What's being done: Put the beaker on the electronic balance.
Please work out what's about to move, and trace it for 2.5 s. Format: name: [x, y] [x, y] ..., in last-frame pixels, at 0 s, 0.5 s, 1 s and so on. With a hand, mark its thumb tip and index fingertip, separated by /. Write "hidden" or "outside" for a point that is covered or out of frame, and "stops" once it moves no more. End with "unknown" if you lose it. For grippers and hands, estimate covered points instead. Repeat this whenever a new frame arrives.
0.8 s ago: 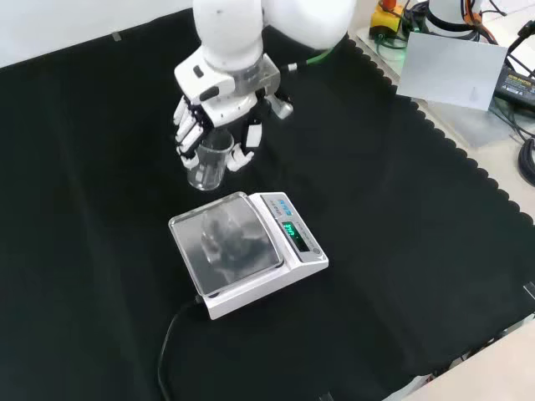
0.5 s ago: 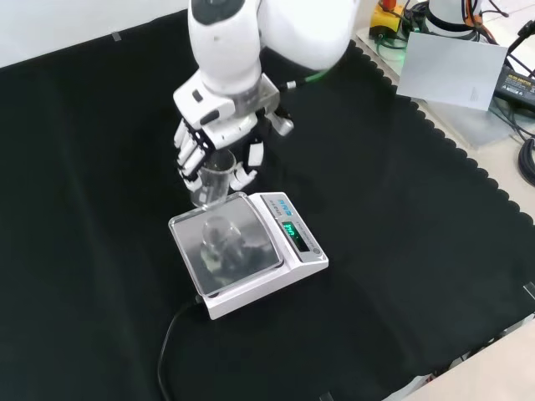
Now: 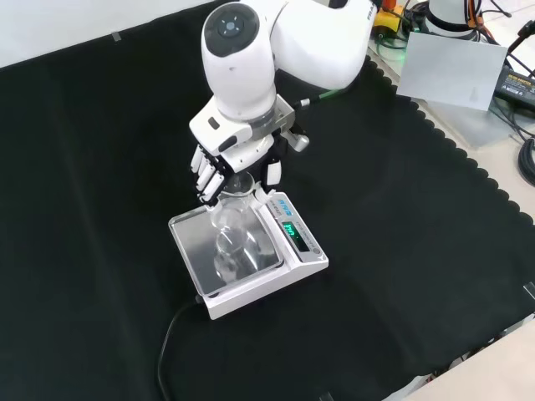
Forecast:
clear glass beaker: [233, 201] [236, 208] [238, 214] [237, 218] stops
white five-fingered robot hand: [255, 205]/[214, 210] [257, 211]/[217, 217] [259, 216]/[219, 223] [259, 216]/[210, 227] [262, 216]/[196, 228] [266, 217]/[191, 225]

